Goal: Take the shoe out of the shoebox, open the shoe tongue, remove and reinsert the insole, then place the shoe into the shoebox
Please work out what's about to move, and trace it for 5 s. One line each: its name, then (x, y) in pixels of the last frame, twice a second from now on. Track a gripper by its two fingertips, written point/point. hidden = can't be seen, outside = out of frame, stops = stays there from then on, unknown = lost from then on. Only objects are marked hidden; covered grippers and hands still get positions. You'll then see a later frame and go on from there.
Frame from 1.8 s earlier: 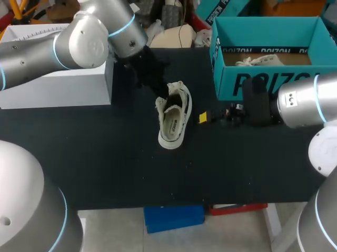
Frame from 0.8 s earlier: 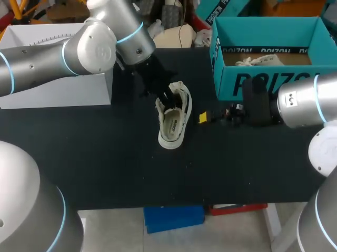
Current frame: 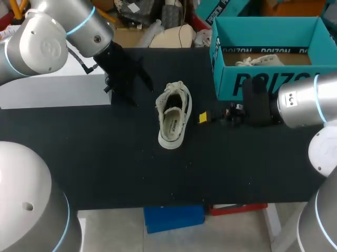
robot's left gripper: (153, 91)/(140, 104) (154, 84)/(137, 106) (126, 79)/(117, 101) (123, 81)/(114, 103) stops
robot's right gripper: (200, 120)/(218, 124) (200, 120)/(218, 124) (200, 120)/(218, 124) (200, 120)/(218, 124) (200, 120)/(218, 124) (200, 120)/(218, 124) (200, 120)/(218, 124) (200, 120)/(218, 124) (200, 120)/(218, 124) (200, 120)/(218, 124) (196, 113)/(215, 121)

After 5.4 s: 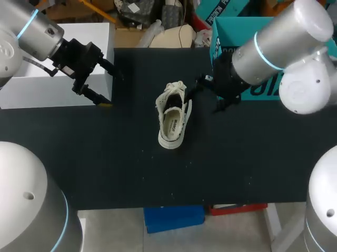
black and white canvas sneaker: (174, 114) (174, 114) (174, 114) (174, 114) (173, 115) (174, 116) (185, 113) (207, 92) (231, 76) (255, 60) (281, 41)
robot's right gripper: (185, 102)/(208, 111) (178, 103)/(199, 106) (179, 105)/(194, 105) (182, 109)/(191, 109) (181, 117)/(188, 117) (184, 118)/(184, 118) (196, 114)/(197, 114) (214, 88)/(215, 88) (216, 84)/(217, 83) (249, 57)/(249, 56) (289, 30)/(289, 29)

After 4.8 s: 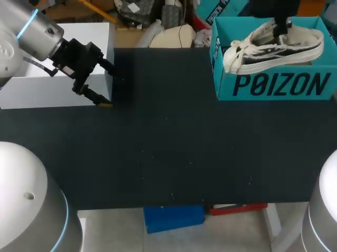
black and white canvas sneaker: (273, 48) (292, 30) (285, 24) (280, 25) (276, 26) (271, 28) (267, 37) (264, 46) (262, 54) (264, 48) (263, 50)
robot's right gripper: (275, 39)/(275, 39) (294, 21)/(294, 21) (288, 15)/(287, 14) (287, 12)/(287, 12) (280, 13)/(280, 13) (273, 21)/(273, 20) (268, 32)/(267, 32) (265, 40)/(265, 40) (266, 40)/(266, 40) (265, 33)/(265, 33) (260, 37)/(260, 37)

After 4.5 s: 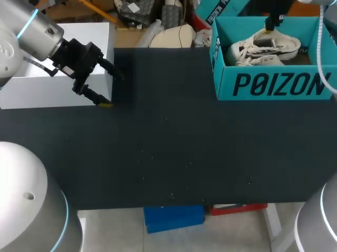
robot's right gripper: (265, 33)/(265, 33) (260, 37)/(260, 37) (265, 37)/(265, 37) (268, 38)/(268, 38) (271, 40)/(268, 31) (266, 41)/(265, 32) (264, 46)/(264, 40) (264, 45)/(264, 41) (264, 44)/(264, 44) (263, 42)/(263, 41) (266, 42)/(266, 41)

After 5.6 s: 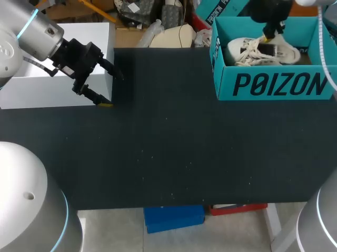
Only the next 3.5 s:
robot's right gripper: (265, 42)/(265, 42) (260, 46)/(259, 46) (264, 47)/(264, 46) (263, 45)/(262, 45) (261, 41)/(259, 39) (257, 36)/(253, 21) (258, 35)/(255, 17) (254, 24)/(252, 6)

